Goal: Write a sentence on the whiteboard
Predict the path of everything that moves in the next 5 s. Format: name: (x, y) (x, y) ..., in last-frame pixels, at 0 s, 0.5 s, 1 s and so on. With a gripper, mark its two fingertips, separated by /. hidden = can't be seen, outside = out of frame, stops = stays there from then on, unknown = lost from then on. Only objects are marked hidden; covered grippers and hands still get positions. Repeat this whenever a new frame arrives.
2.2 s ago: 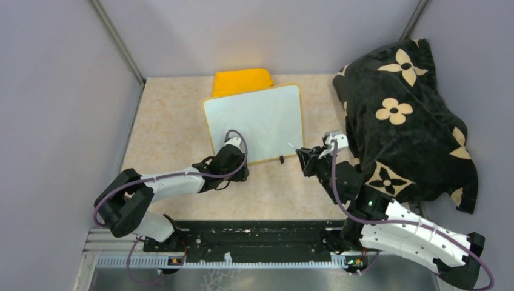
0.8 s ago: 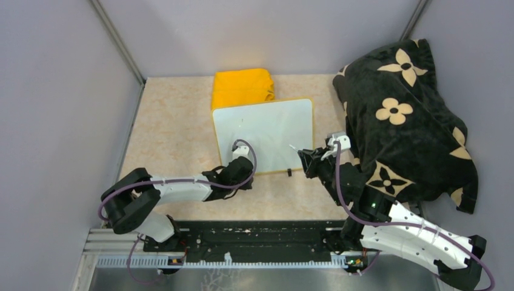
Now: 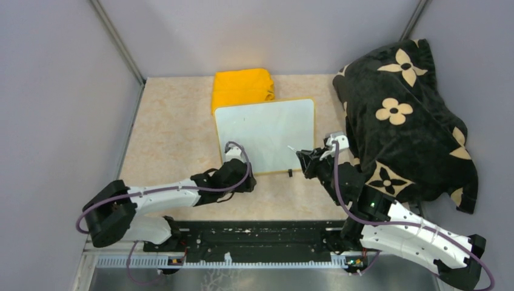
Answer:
white marker pen: (297, 152) (291, 148) (285, 146) (282, 147) (281, 147) (280, 147) (280, 148) (277, 150) (273, 152) (266, 155) (261, 155)
robot's left gripper: (244, 180)/(256, 181) (218, 156)/(238, 158) (194, 132)/(212, 128) (189, 121)/(206, 116) (198, 125)/(213, 124) (206, 126)/(221, 128) (221, 135)/(229, 140) (224, 141)/(229, 145) (227, 142)/(229, 147) (228, 146)/(230, 149) (229, 147)/(229, 148)
robot's right gripper: (298, 151)/(300, 150) (292, 147)/(294, 146) (287, 145)/(289, 144) (283, 146)/(285, 145) (283, 145)/(285, 144) (283, 146)/(285, 145) (283, 146)/(285, 145) (279, 149)/(281, 148) (276, 150)/(278, 149) (268, 152)/(270, 151) (261, 152)/(263, 151)

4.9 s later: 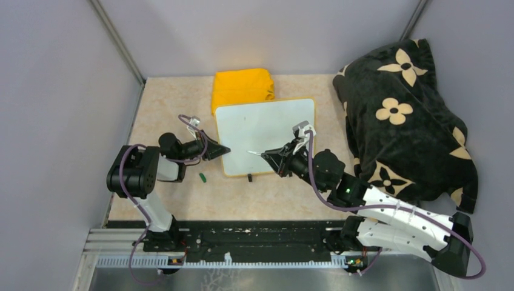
white marker pen: (262, 155) (257, 154) (256, 153) (257, 152) (260, 144) (254, 140) (248, 134) (245, 133) (242, 131) (240, 130) (237, 130)
robot's right gripper: (263, 153)/(264, 152) (258, 152)/(260, 151) (257, 151)/(259, 150) (257, 151)/(259, 150) (262, 143)/(264, 142) (254, 139)/(257, 138) (248, 133)/(250, 132) (242, 131)/(244, 130) (239, 131)/(242, 130) stops

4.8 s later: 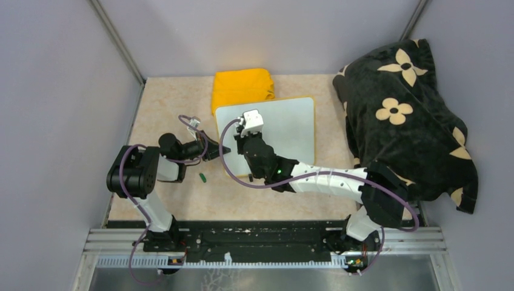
white marker pen: (239, 129) (234, 131) (233, 133) (236, 136) (237, 138) (236, 139) (245, 135) (250, 137) stops
robot's right gripper: (238, 129)/(241, 129) (234, 131)/(236, 130) (234, 135)/(236, 135) (240, 137)/(242, 136) (238, 141)/(240, 140) (235, 143)/(237, 142) (247, 135)/(249, 134) stops

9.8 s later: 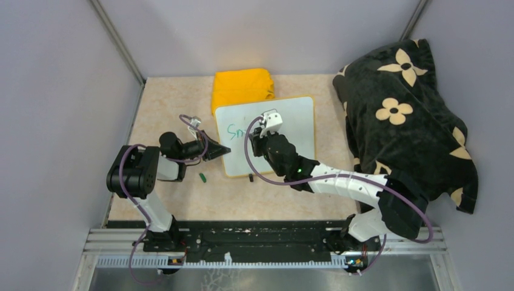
white marker pen: (252, 135) (254, 135) (255, 136) (257, 138) (262, 135) (260, 131) stops
robot's right gripper: (251, 133)/(253, 133) (252, 132)/(254, 131) (255, 133)/(257, 133) (256, 138)/(258, 138) (262, 134)/(264, 133) (259, 131)/(261, 131) (256, 125)/(259, 125) (258, 125)/(260, 124) (259, 125)/(261, 125) (261, 123)/(263, 123) (260, 128)/(262, 128)

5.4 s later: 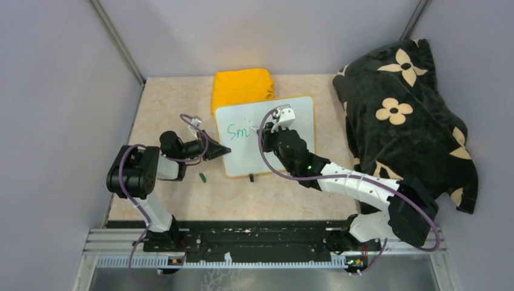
white marker pen: (259, 131) (260, 136) (263, 135) (266, 125) (266, 125) (265, 125) (264, 123) (263, 122) (264, 126) (265, 134) (267, 139)
robot's right gripper: (259, 130)/(261, 129) (260, 135)/(262, 134) (264, 134)/(266, 134) (266, 123)/(268, 123) (267, 122)/(269, 122) (265, 125)/(267, 125) (263, 120)/(265, 120) (263, 120)/(265, 120) (264, 124)/(266, 124) (265, 133)/(267, 132) (267, 138)/(270, 137)

